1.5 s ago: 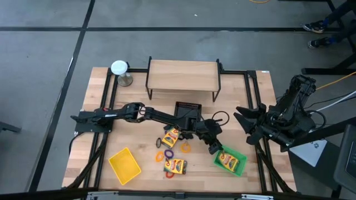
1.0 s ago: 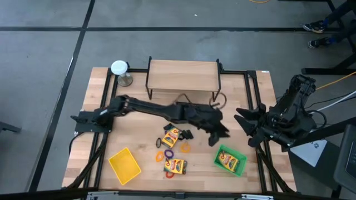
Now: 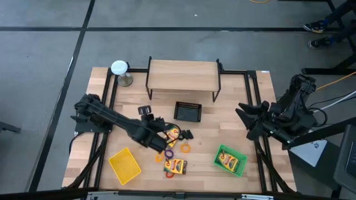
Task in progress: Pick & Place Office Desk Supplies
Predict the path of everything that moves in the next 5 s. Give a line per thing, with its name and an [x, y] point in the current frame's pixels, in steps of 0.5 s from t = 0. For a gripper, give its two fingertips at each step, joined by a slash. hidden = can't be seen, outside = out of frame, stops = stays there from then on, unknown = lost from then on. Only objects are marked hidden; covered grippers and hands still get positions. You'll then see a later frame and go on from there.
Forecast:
robot's left gripper: [152, 116]/[154, 121] [150, 121]/[152, 126] [140, 122]/[142, 126] [147, 125]/[147, 128] [157, 126]/[158, 128] [160, 125]/[161, 126] [160, 123]/[160, 125] [153, 121]/[152, 123] stops
robot's right gripper: [236, 109]/[239, 104] [234, 103]/[237, 99] [231, 104]/[234, 100] [214, 112]/[217, 108] [186, 136]/[190, 135] [173, 140]/[177, 141] [172, 142]/[178, 144] [174, 140]/[180, 143] [169, 144]/[174, 147] [168, 137]/[173, 140] [165, 139]/[166, 140]

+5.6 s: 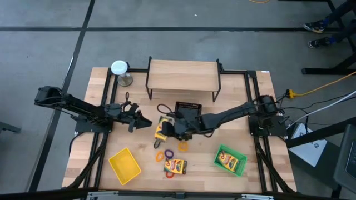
yellow crayon box: [164, 128] [187, 114] [207, 118] [226, 121] [230, 126] [221, 127] [204, 120] [195, 133] [217, 156] [232, 161] [232, 161]
robot's right gripper: [162, 132]/[162, 132] [184, 117]/[185, 118] [208, 87]/[208, 86] [221, 119]/[220, 117] [226, 131]/[225, 129] [208, 135]/[207, 133] [204, 124]/[203, 122] [188, 137]/[188, 137] [225, 165]/[225, 165] [240, 160]/[240, 159] [235, 162]/[235, 161]

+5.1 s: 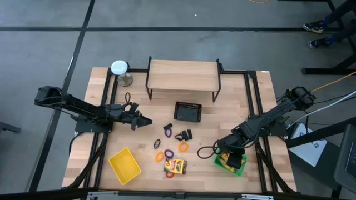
robot's right gripper: [235, 162]/[235, 161] [233, 165]/[234, 162] [231, 165]/[233, 158] [228, 157]/[233, 151] [197, 142]/[203, 139] [172, 155]/[178, 157] [168, 168]/[175, 169] [176, 167]/[184, 168] [183, 171]/[192, 173] [184, 168]/[189, 170] [181, 165]/[185, 166]

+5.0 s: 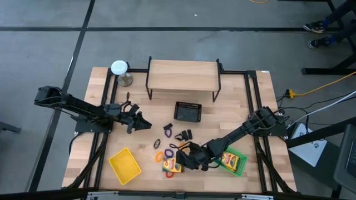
yellow crayon box: [174, 165] [173, 165] [170, 161] [170, 148] [180, 124] [200, 116] [213, 129] [209, 142] [213, 146] [218, 149] [220, 152]
purple hair tie: [169, 153] [169, 153] [169, 153] [174, 152] [181, 152] stops
orange hair tie: [183, 147] [183, 147] [184, 146] [187, 146] [190, 145] stops
robot's right gripper: [181, 165]/[185, 166] [181, 165]/[184, 166] [181, 163]/[181, 163] [175, 151]/[175, 151] [180, 122]/[180, 122] [206, 115]/[206, 115] [217, 129]/[217, 129] [210, 143]/[210, 143] [215, 148]/[215, 148] [219, 150]/[219, 150] [222, 154]/[222, 154]

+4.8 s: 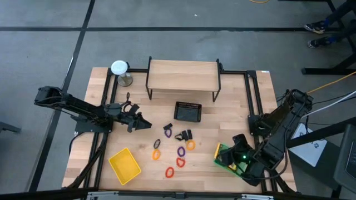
yellow crayon box: [220, 152] [221, 153] [221, 154] [222, 155] [223, 156] [224, 158] stops
robot's left gripper: [152, 124]/[152, 126] [152, 124]/[152, 126] [152, 125]/[152, 126] [152, 125]/[152, 126] [152, 125]/[152, 126] [152, 125]/[152, 126] [152, 125]/[152, 125] [153, 123]/[152, 124] [153, 119]/[152, 120] [142, 100]/[139, 102] [157, 114]/[158, 118]
robot's right gripper: [220, 151]/[220, 151] [223, 157]/[223, 157] [221, 157]/[221, 157] [224, 157]/[224, 157] [225, 158]/[225, 158] [225, 160]/[225, 160] [230, 160]/[230, 160] [240, 170]/[244, 168] [225, 164]/[234, 160] [190, 125]/[197, 124] [173, 100]/[178, 98]

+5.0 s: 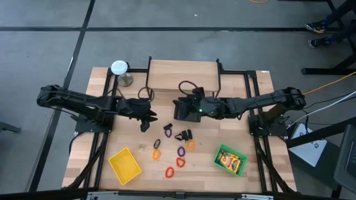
black hair tie: [157, 144] hidden hidden hidden hidden hidden [150, 128] [136, 143] [128, 156] [124, 161] hidden
robot's left gripper: [157, 114]/[158, 118] [156, 127]/[156, 132] [160, 136]/[161, 139] [157, 137]/[158, 141] [156, 137]/[157, 140] [158, 141]/[158, 141] [157, 123]/[157, 123] [140, 139]/[140, 139] [132, 153]/[132, 153] [127, 157]/[127, 158] [126, 161]/[126, 161]
robot's right gripper: [173, 100]/[178, 98] [179, 94]/[184, 90] [180, 101]/[184, 96] [179, 102]/[184, 96] [180, 101]/[184, 96] [180, 98]/[184, 92] [182, 95]/[184, 88] [220, 92]/[221, 88] [223, 97]/[224, 92] [220, 116]/[218, 109] [222, 118]/[219, 110]

